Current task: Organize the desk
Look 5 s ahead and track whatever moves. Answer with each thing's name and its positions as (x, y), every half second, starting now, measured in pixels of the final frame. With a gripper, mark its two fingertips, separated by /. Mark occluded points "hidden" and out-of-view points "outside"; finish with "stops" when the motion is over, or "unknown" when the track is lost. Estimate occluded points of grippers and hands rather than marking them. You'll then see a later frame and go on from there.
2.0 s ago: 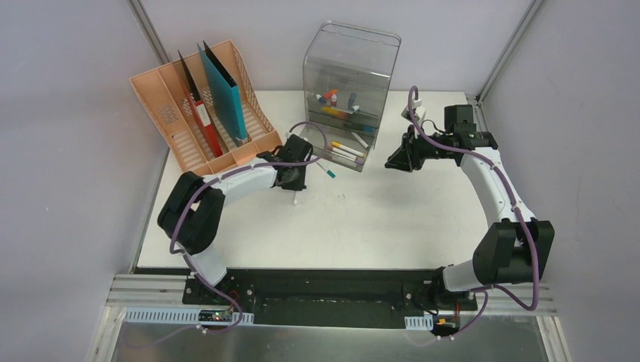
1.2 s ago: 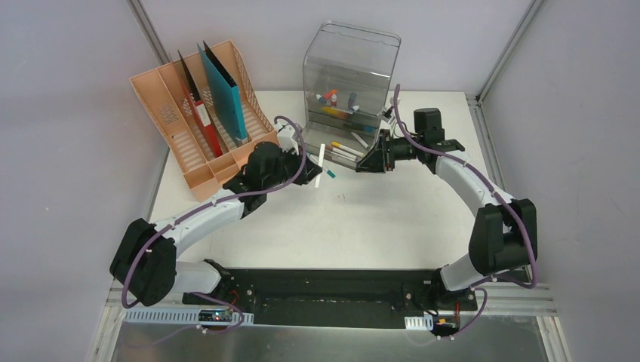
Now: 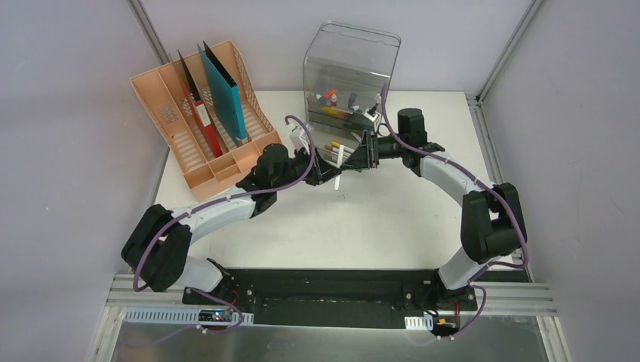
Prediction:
white marker: (338, 168) (344, 172) (346, 175) (351, 176) (356, 178) (355, 151) (352, 136) (348, 135) hidden hidden hidden
robot's left gripper: (340, 169)/(341, 169) (345, 172)/(346, 172) (347, 174)/(348, 174) (341, 176)/(348, 178) (304, 166)/(327, 175) (276, 183)/(303, 192) (272, 189)/(299, 197) (271, 189)/(298, 198) (272, 191)/(299, 199) (285, 192)/(310, 199) (302, 180)/(327, 184)
robot's right gripper: (340, 168)/(341, 167) (340, 167)/(341, 166) (340, 166)/(340, 166) (341, 170)/(342, 170) (349, 173)/(349, 172) (354, 142)/(355, 140) (339, 137)/(340, 135) (343, 136)/(344, 134) (343, 140)/(346, 134) (344, 156)/(347, 150) (368, 171)/(371, 165)

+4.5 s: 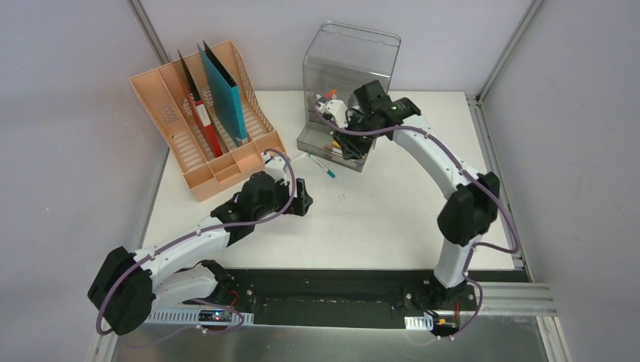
marker with teal cap: (323, 167) (323, 167) (323, 167) (323, 167) (321, 167) (318, 168) (314, 169) (311, 170) hidden (329, 148) (330, 148)
robot's left gripper: (287, 192)/(312, 198) (304, 179)/(329, 182) (313, 175)/(331, 174) (315, 170)/(333, 169) (315, 168)/(331, 166) (317, 169)/(321, 169) (303, 181)/(305, 181) (313, 166)/(315, 167) (318, 146)/(320, 147) (328, 127)/(329, 128) (331, 126)/(334, 133)
robot's right gripper: (345, 158)/(348, 151) (372, 171)/(375, 165) (384, 164)/(387, 160) (382, 166)/(385, 162) stops

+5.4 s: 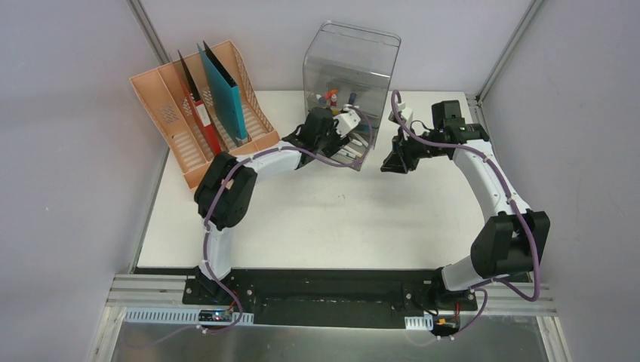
marker with light green cap: hidden (291, 162) (291, 162) (291, 162) (292, 163) (293, 171) (292, 180) (296, 177) (307, 176) (321, 181) (326, 180)
robot's left gripper: (325, 125)/(337, 142) (303, 128)/(326, 141) (297, 145)/(317, 157) (297, 153)/(309, 162) (296, 158)/(303, 163) (299, 165)/(300, 165) (298, 172)/(299, 173) (300, 167)/(300, 168) (308, 169)/(309, 169) (322, 172)/(323, 173) (331, 174)/(331, 175)
robot's right gripper: (381, 169)/(384, 164) (381, 169)/(384, 164) (381, 170)/(384, 166) (381, 170)/(383, 166) (381, 170)/(383, 166) (381, 170)/(383, 166) (380, 171)/(382, 166) (370, 177)/(371, 173) (366, 177)/(366, 174) (361, 174)/(361, 171) (352, 177)/(353, 174)

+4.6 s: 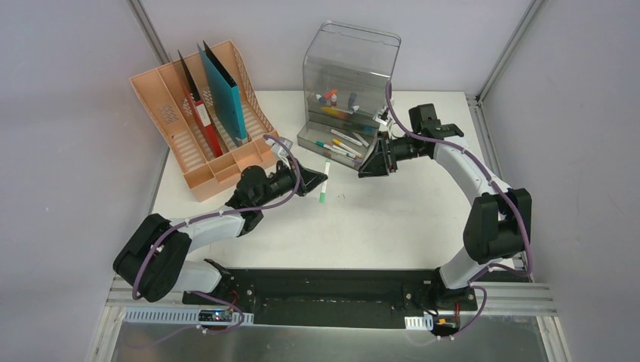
marker with light green cap: (324, 183) (327, 180) (331, 176) (335, 174) (337, 174) (338, 175) (346, 178) (354, 165) (355, 145) (354, 141) (354, 139)
robot's left gripper: (326, 174)/(326, 174) (332, 173)/(332, 173) (332, 166)/(332, 167) (335, 166)/(335, 166) (337, 165)/(337, 165) (334, 163)/(338, 164) (308, 158)/(328, 170) (287, 174)/(312, 187) (287, 178)/(312, 190) stops
robot's right gripper: (358, 175)/(359, 172) (347, 181)/(348, 177) (337, 185)/(338, 182) (334, 185)/(335, 182) (332, 181)/(332, 179) (332, 181)/(332, 180) (345, 191)/(345, 190) (355, 162)/(355, 161) (354, 149)/(355, 148) stops

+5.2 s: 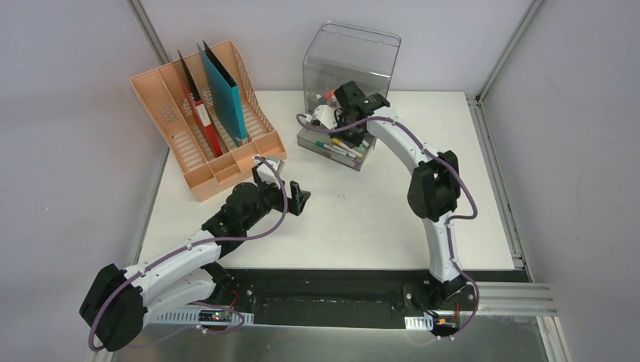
clear plastic drawer: (336, 145) (336, 145) (336, 145) (336, 145) (336, 145) (337, 143) (342, 130) (344, 123) stops
robot's left gripper: (284, 180)/(310, 191) (283, 180)/(308, 191) (283, 180)/(308, 191) (284, 181)/(309, 192) (281, 181)/(307, 188) (279, 184)/(304, 189) (278, 186)/(304, 190) (277, 186)/(303, 190) (276, 184)/(302, 189) (266, 159)/(294, 165) (248, 117)/(279, 125)
robot's right gripper: (351, 145)/(352, 144) (352, 145)/(354, 141) (349, 148)/(352, 141) (333, 155)/(335, 150) (329, 161)/(329, 161) (337, 161)/(337, 161) (345, 146)/(345, 146) (347, 139)/(347, 139) (350, 143)/(350, 143) (359, 136)/(359, 136) (425, 111)/(427, 110)

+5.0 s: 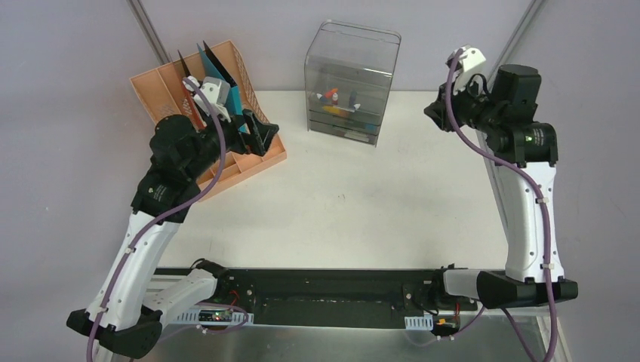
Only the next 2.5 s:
robot's left gripper: (246, 115)/(278, 124) (241, 117)/(273, 131) (258, 128)/(286, 142) (270, 149)/(294, 162) (265, 145)/(290, 158) (258, 135)/(285, 148)
robot's right gripper: (425, 110)/(430, 107) (414, 112)/(443, 101) (413, 115)/(437, 106) (445, 109)/(474, 108) (451, 105)/(479, 107) (441, 107)/(465, 107)

